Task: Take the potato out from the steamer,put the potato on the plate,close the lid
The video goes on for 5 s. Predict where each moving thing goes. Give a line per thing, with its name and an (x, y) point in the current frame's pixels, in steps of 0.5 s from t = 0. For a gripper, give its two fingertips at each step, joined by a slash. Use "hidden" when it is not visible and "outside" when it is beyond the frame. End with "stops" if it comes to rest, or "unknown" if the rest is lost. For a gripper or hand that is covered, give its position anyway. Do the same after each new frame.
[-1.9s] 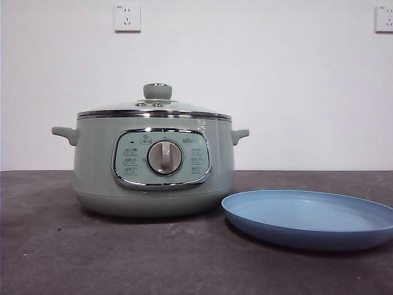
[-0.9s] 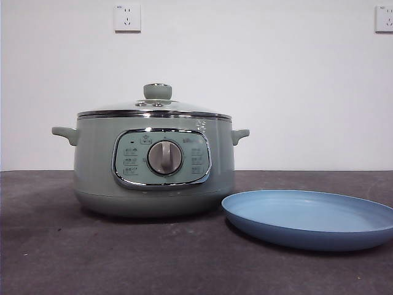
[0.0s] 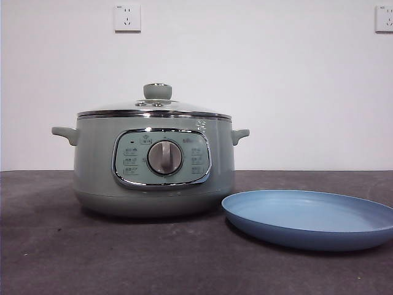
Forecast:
glass steamer lid with knob: (154, 105) (154, 105) (154, 105) (154, 105) (154, 105) (154, 105) (155, 105) (155, 105) (156, 105) (155, 95) (136, 57)
left gripper: outside (33, 6)/(68, 0) (102, 42)/(140, 21) (138, 84)/(173, 73) (143, 93)/(179, 86) (145, 94)/(175, 88) (147, 96)/(169, 92) (148, 98)/(167, 94) (149, 98)/(168, 94) (147, 84)/(167, 81) (129, 39)/(150, 36)

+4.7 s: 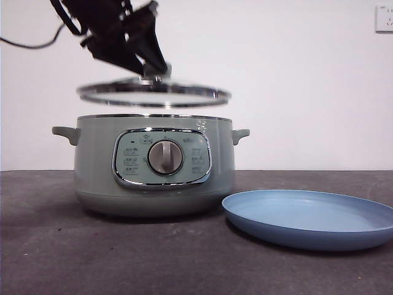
glass steamer lid with knob: (154, 89) (122, 40) (81, 2) hidden hidden hidden hidden hidden (84, 0) (121, 42) (148, 87)
orange-brown potato: hidden hidden hidden hidden hidden hidden (278, 28) (303, 130) (313, 196) (314, 204) (314, 204)
left gripper: (146, 75)/(166, 72) (123, 27)/(145, 25) outside outside outside outside outside outside outside (134, 41)/(155, 37) (143, 69)/(163, 68)
right gripper: outside (325, 0)/(359, 26) (206, 2)/(251, 51) (138, 90)/(190, 106) (136, 139)/(190, 144) (150, 142)/(191, 147) (233, 48)/(278, 47) (276, 125)/(326, 122) (284, 192)/(334, 188) (285, 160)/(343, 165) (300, 76)/(363, 93)

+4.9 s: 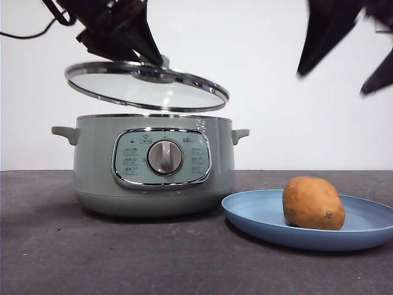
glass steamer lid with knob: (147, 85) (153, 98) (156, 106) stops
left gripper: (142, 65)/(162, 65) (146, 85)/(165, 83) (146, 98)/(169, 93) (126, 65)/(158, 55) outside outside outside outside outside outside outside

